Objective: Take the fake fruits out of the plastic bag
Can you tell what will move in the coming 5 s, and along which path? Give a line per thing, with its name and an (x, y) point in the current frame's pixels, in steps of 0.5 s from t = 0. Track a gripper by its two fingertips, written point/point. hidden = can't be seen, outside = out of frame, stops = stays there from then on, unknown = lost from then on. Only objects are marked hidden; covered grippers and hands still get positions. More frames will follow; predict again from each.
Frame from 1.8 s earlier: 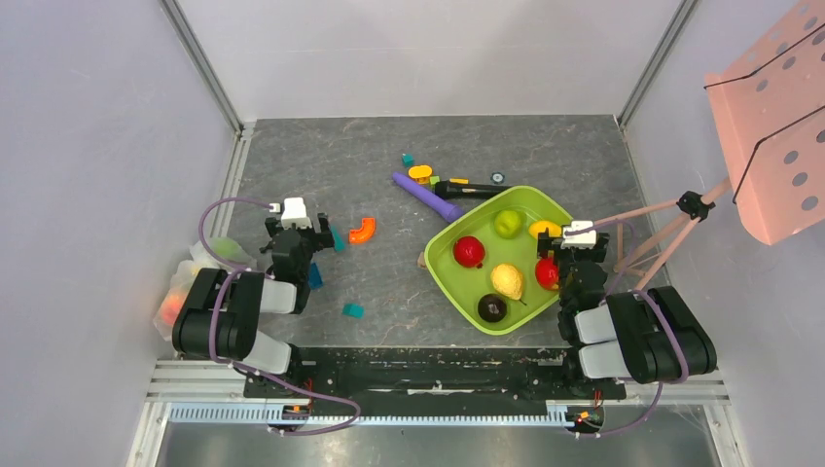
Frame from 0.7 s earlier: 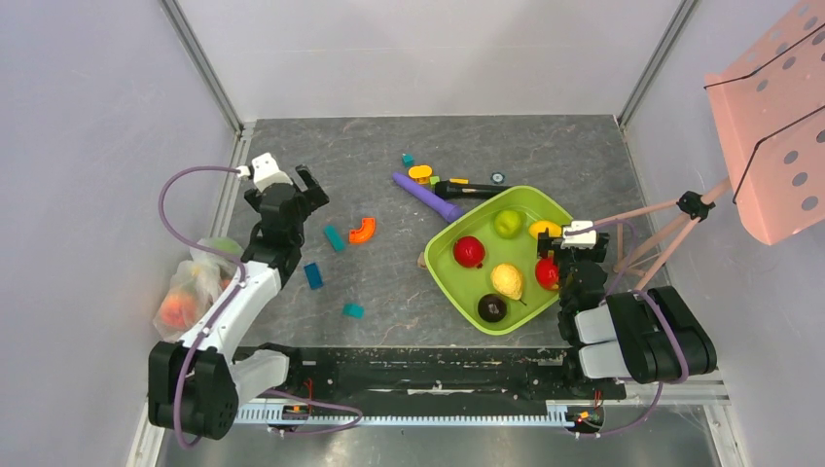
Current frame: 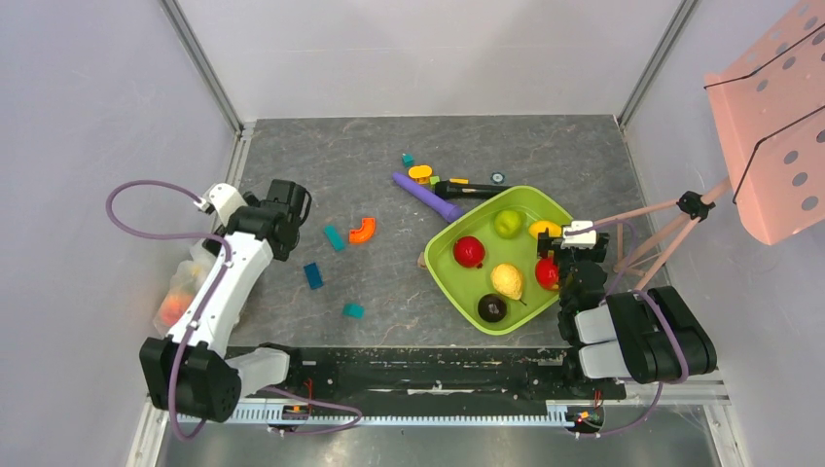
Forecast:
clear plastic bag of fake fruits: (200, 292) (200, 292) (200, 292) (197, 300) (239, 268) (283, 234) (359, 234) (384, 240) stops
robot's left gripper: (226, 262)/(249, 231) (209, 279)/(225, 248) (204, 293)/(216, 265) (207, 294)/(220, 274) (229, 275)/(229, 275) (268, 217)/(268, 217) (343, 211)/(349, 208) (328, 240)/(352, 231) (335, 227)/(360, 219) (341, 220)/(367, 212) (345, 217)/(371, 209)
robot's right gripper: (547, 227)/(587, 226) (547, 227)/(587, 226) (548, 227)/(587, 226) (547, 227)/(587, 226) (548, 227)/(587, 226) (547, 227)/(587, 226) (548, 227)/(587, 226) (548, 227)/(587, 226) (548, 228)/(588, 228) (547, 198)/(586, 204) (563, 216)/(601, 234)

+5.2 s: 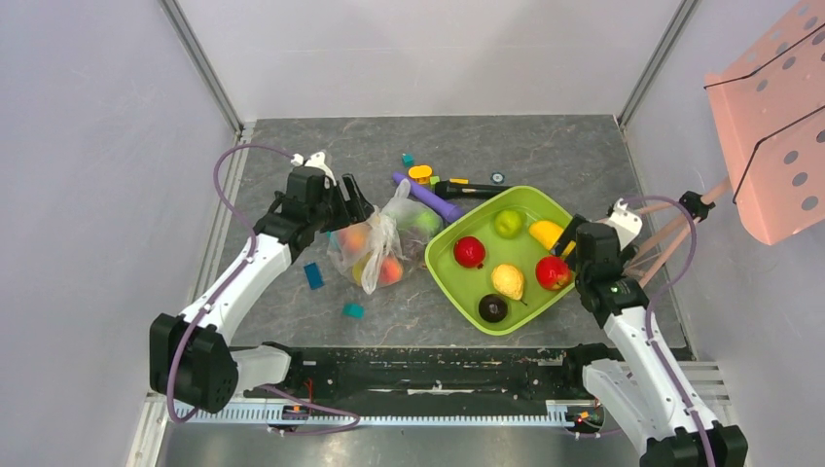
clear plastic bag of fake fruits: (384, 241) (384, 241) (372, 250) (361, 258) (361, 264) (391, 276) (412, 288) (405, 293) (403, 292) (404, 287) (422, 272)
green plastic tray: (504, 259) (504, 259) (485, 266) (470, 238) (460, 194) stops
purple stick: (428, 197) (428, 197) (421, 193) (404, 183) (385, 173) stops
black microphone with orange tip: (481, 191) (481, 191) (481, 191) (483, 175) (490, 145) (502, 134) stops
small teal block: (353, 311) (353, 311) (353, 311) (355, 312) (359, 317) (368, 326) (371, 329) hidden hidden (371, 329) (371, 329)
robot's left gripper: (346, 217)/(372, 209) (358, 217)/(383, 210) (369, 234)/(369, 234) (348, 233)/(348, 233) (358, 242)/(358, 242) (391, 247)/(391, 247) (407, 253)/(407, 253) (394, 266)/(394, 266) (391, 266)/(391, 266) (388, 255)/(388, 255) (367, 233)/(367, 233)
robot's right gripper: (565, 241)/(599, 260) (568, 270)/(581, 278) (546, 265)/(548, 266) (536, 222)/(538, 224) (519, 178)/(538, 188) (503, 170)/(537, 170) (465, 243)/(493, 220) (426, 287)/(437, 255) (407, 266)/(415, 243) (430, 248)/(431, 248) (494, 242)/(494, 242)

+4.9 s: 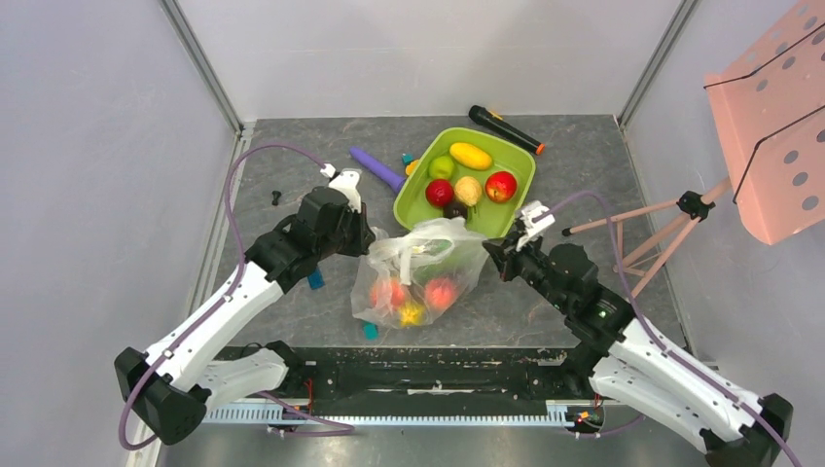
clear plastic bag of fake fruits: (419, 273) (436, 261) (440, 261) (441, 268) (446, 270) stops
robot's left gripper: (372, 235)/(372, 235) (366, 226)/(366, 226) (399, 220)/(399, 220) (430, 212)/(430, 212) (392, 209)/(417, 214) (400, 232)/(424, 236) (409, 255)/(436, 255) (408, 261)/(436, 251) (408, 242)/(439, 247) (411, 235)/(429, 270) (437, 246)/(439, 275)
robot's right gripper: (484, 240)/(485, 240) (511, 246)/(512, 246) (493, 244)/(493, 244) (468, 265)/(472, 257) (468, 261)/(500, 236) (453, 265)/(481, 242) (452, 267)/(477, 247) (456, 266)/(473, 253) stops

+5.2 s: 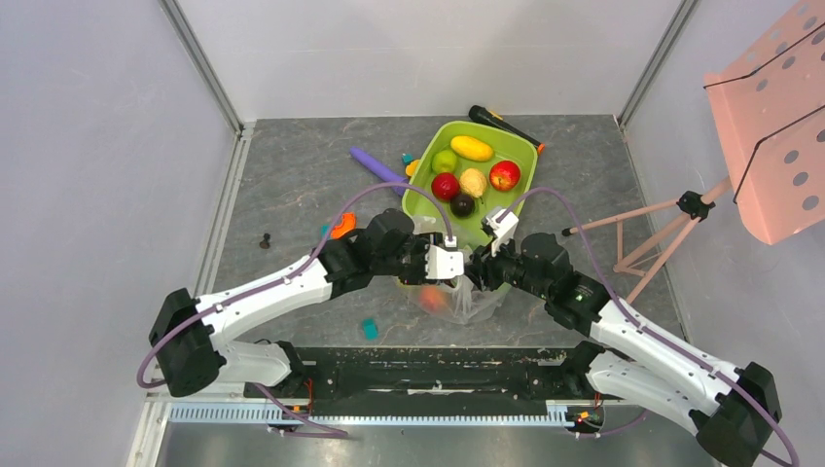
clear plastic bag of fake fruits: (449, 271) (449, 271) (449, 270) (452, 268) (454, 265) (454, 264) (454, 255) (450, 248) (440, 269) stops
robot's left gripper: (437, 250)/(437, 271) (431, 248)/(431, 248) (431, 245)/(431, 245) (413, 230)/(413, 230) (387, 219)/(411, 239) (411, 206)/(440, 233) (437, 194)/(437, 194) (408, 186)/(413, 190) (367, 172)/(402, 192) (389, 191)/(389, 191) (427, 235)/(427, 235)
robot's right gripper: (459, 267)/(468, 258) (473, 256)/(473, 256) (454, 264)/(464, 258) (506, 241)/(506, 241) (516, 244)/(517, 244) (478, 251)/(512, 241) (494, 216)/(494, 216) (501, 214)/(508, 211) (482, 215)/(510, 197) (427, 251)/(430, 248) (450, 258)/(451, 257)

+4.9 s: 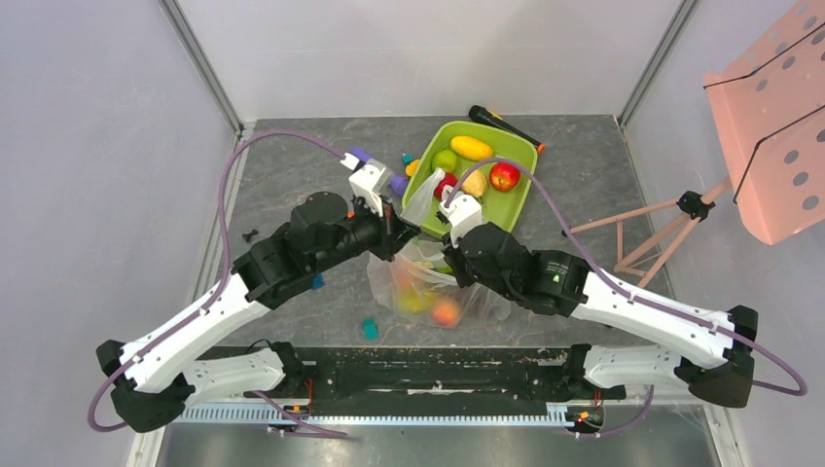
clear plastic bag of fake fruits: (438, 271) (440, 276) (442, 280) (443, 280) (444, 282) (441, 286) (440, 286) stops
robot's left gripper: (420, 228)/(420, 228) (453, 259)/(453, 259) (469, 281)/(469, 281) (465, 285)/(465, 285) (440, 289)/(440, 289) (429, 294)/(429, 294) (428, 297)/(428, 297) (427, 299)/(427, 299) (425, 304)/(425, 304) (416, 311)/(416, 311) (412, 315)/(412, 315)
robot's right gripper: (446, 256)/(447, 256) (470, 280)/(470, 279) (472, 288)/(473, 288) (480, 286)/(480, 286) (496, 291)/(496, 291) (458, 298)/(459, 298) (436, 297)/(436, 296) (436, 300)/(437, 299) (438, 296)/(439, 295) (449, 281)/(453, 280) (458, 252)/(472, 250)

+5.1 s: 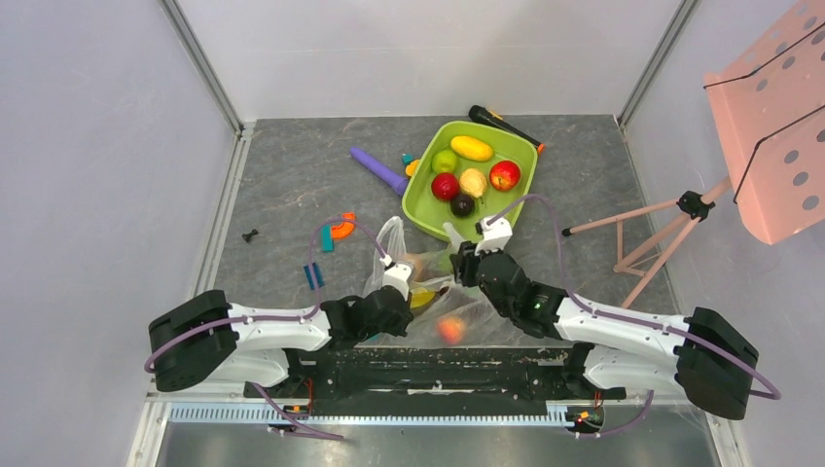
robot's left gripper: (412, 315)/(412, 315) (413, 314)/(413, 314) (413, 314)/(413, 314) (411, 315)/(411, 315) (411, 316)/(411, 316) (414, 306)/(414, 306) (427, 286)/(427, 286) (435, 269)/(435, 269) (422, 261)/(422, 261) stops
robot's right gripper: (451, 255)/(464, 252) (428, 306)/(440, 278) (430, 288)/(433, 273) (430, 244)/(430, 243) (440, 205)/(441, 205) (426, 231)/(442, 214) (430, 260)/(447, 240) (457, 261)/(457, 261) (474, 295)/(474, 295) (516, 267)/(524, 263) (490, 209)/(505, 202)

